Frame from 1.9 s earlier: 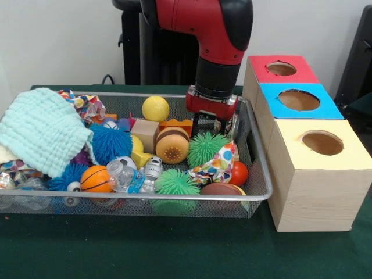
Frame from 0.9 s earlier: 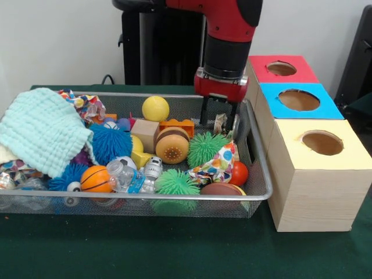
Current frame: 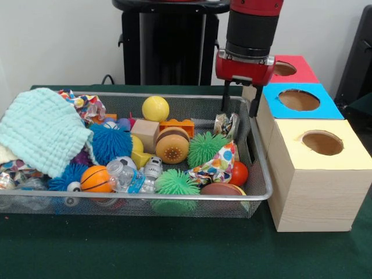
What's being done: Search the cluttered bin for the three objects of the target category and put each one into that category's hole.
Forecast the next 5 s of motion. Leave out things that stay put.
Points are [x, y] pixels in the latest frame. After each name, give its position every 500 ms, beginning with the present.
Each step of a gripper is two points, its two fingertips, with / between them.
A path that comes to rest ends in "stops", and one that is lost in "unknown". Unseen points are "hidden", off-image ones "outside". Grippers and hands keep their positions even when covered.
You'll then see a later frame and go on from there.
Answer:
brown toy football: [221, 194] [221, 194] [221, 194] [221, 194] [221, 194] [221, 194] [219, 194] [210, 191] [203, 191] [200, 189] [190, 181]
green spiky ball with eyes: [176, 191] [176, 191] [176, 191] [176, 191] [176, 191] [176, 191] [176, 191] [175, 191] [173, 190] [171, 189] [166, 185]
crumpled polka-dot wrapper: [215, 166] [215, 166] [215, 166] [215, 166] [215, 166] [215, 166] [215, 166] [214, 166] [213, 166] [212, 165] [206, 161]
gripper: [246, 116]/[225, 113] [264, 133]/[242, 130] [268, 157]/[244, 153] [266, 175]/[241, 172] [251, 190]/[227, 186] [244, 194]/[222, 191] [239, 193]/[216, 189] [218, 192]/[196, 187] [217, 197]/[195, 191] [212, 195]/[191, 189] [202, 185]/[183, 177]

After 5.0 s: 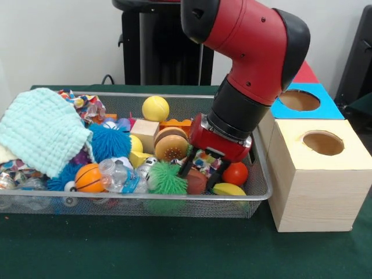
brown toy football: [190, 181] [178, 175] [175, 164] [173, 166] [175, 169] [176, 171] [180, 166] [181, 163] [178, 165] stops
clear plastic bottle with blue label: [124, 178] [121, 176] [123, 175] [123, 175] [121, 174] [122, 173] [132, 177] [136, 179] stops
toy hamburger: [171, 145] [169, 144] [163, 143] stops
crumpled polka-dot wrapper: [206, 161] [199, 159] [209, 159] [208, 160] [208, 161] [208, 161] [210, 155] [211, 152] [207, 151] [203, 151] [203, 151]
gripper: [202, 185]/[183, 177] [189, 178]/[171, 169] [167, 173]/[149, 163] [152, 176]/[133, 166] [152, 189]/[132, 180] [157, 189]/[136, 181] [171, 183]/[151, 175] [184, 180]/[166, 173] [196, 169]/[175, 162] [216, 155]/[193, 149] [220, 151]/[196, 144]

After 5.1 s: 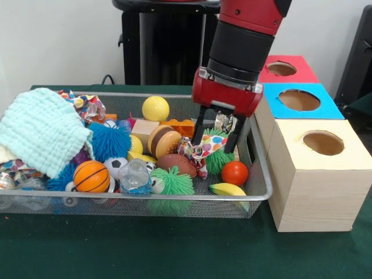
gripper: [220, 151]/[196, 144] [202, 144]/[179, 137] [180, 129]/[159, 119] [167, 101]/[149, 85] [139, 80]/[121, 60] [102, 89]/[82, 70] [99, 95]/[81, 76] [92, 113]/[74, 95] [69, 123]/[51, 105] [69, 157]/[50, 144] [65, 168]/[46, 157]

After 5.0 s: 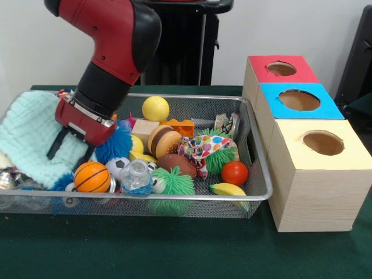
mint green cloth: [42, 138] [49, 146] [53, 147] [57, 146] [74, 146] [98, 147] [129, 145] [145, 142] [160, 131] [158, 127] [149, 131]
brown toy football: [177, 166] [178, 166] [179, 166] [181, 167] [193, 167] [205, 164] [219, 158] [229, 159] [234, 166] [235, 168] [239, 173]
green spiky ball with eyes: [171, 188] [173, 188] [175, 188] [179, 188] [192, 189] [208, 189] [219, 188] [214, 187] stops
orange toy basketball: [92, 178] [95, 179] [97, 180] [101, 181] [110, 182] [125, 184] [139, 187] [144, 189] stops
clear plastic bottle with blue label: [137, 179] [139, 179] [140, 179] [142, 178] [150, 179] [162, 179] [170, 177] [170, 176] [171, 176] [169, 176] [165, 177]
toy hamburger: [164, 142] [166, 142] [167, 141] [168, 141] [175, 139] [185, 136] [195, 132] hidden hidden hidden hidden
crumpled polka-dot wrapper: [203, 151] [205, 151] [206, 151] [207, 150] [212, 145] [218, 138] [227, 129] [234, 123] [240, 121] [241, 119] [237, 121]
blue spiky ball with eyes: [112, 142] [115, 142] [116, 142] [121, 142] [138, 143] [161, 142] [191, 139] [203, 134] [210, 128] [209, 125] [201, 126]
blue spiky ball with eyes: [67, 188] [68, 191] [68, 192] [70, 192] [79, 190] [95, 187] [115, 182] [126, 182] [125, 181] [124, 179] [123, 176]
cream cloth: [5, 155] [10, 152] [13, 152] [18, 152] [32, 153] [54, 155] [85, 157] [100, 155] [123, 155] [130, 153] [114, 146]
gripper: [69, 171]/[50, 159] [72, 176]/[63, 172] [74, 179]/[73, 178] [80, 178]/[80, 177] [107, 181]/[106, 181] [128, 181]/[127, 181] [166, 174]/[165, 174] [180, 164]/[180, 164] [190, 147]/[189, 147] [183, 137]/[181, 136] [176, 140]/[157, 131]

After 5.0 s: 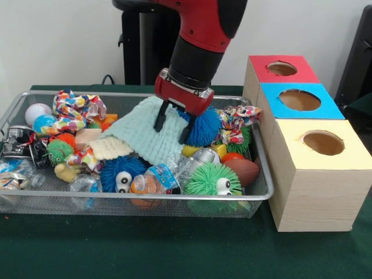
mint green cloth: [149, 131] [146, 133] [155, 128] [158, 126] [154, 128] [150, 131] stops
blue spiky ball with eyes: [201, 126] [201, 126] [202, 124] [202, 125] [201, 126] [204, 131] [205, 134] stops
cream cloth: [114, 146] [113, 146] [120, 149] [123, 152] [119, 155] [114, 156] stops
gripper: [176, 140]/[157, 131] [173, 144]/[155, 135] [184, 126]/[167, 118] [197, 118]/[179, 111] [188, 116]/[168, 109] [166, 111]/[144, 104] [135, 101]/[113, 92] [110, 107]/[87, 96] [86, 137]/[63, 126] [62, 154]/[41, 144] [70, 178]/[49, 170]

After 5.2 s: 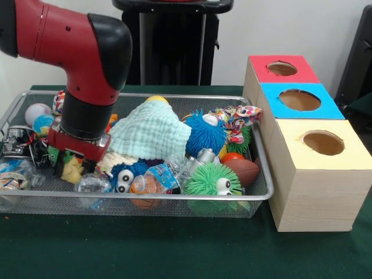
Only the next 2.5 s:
yellow toy animal: [72, 170] [74, 169] [78, 160] [76, 165] stops
gripper: [78, 184]/[56, 177] [82, 183]/[61, 178] [88, 167]/[67, 162] [83, 176]/[62, 170] [79, 178]/[58, 172] [81, 175]/[61, 169]

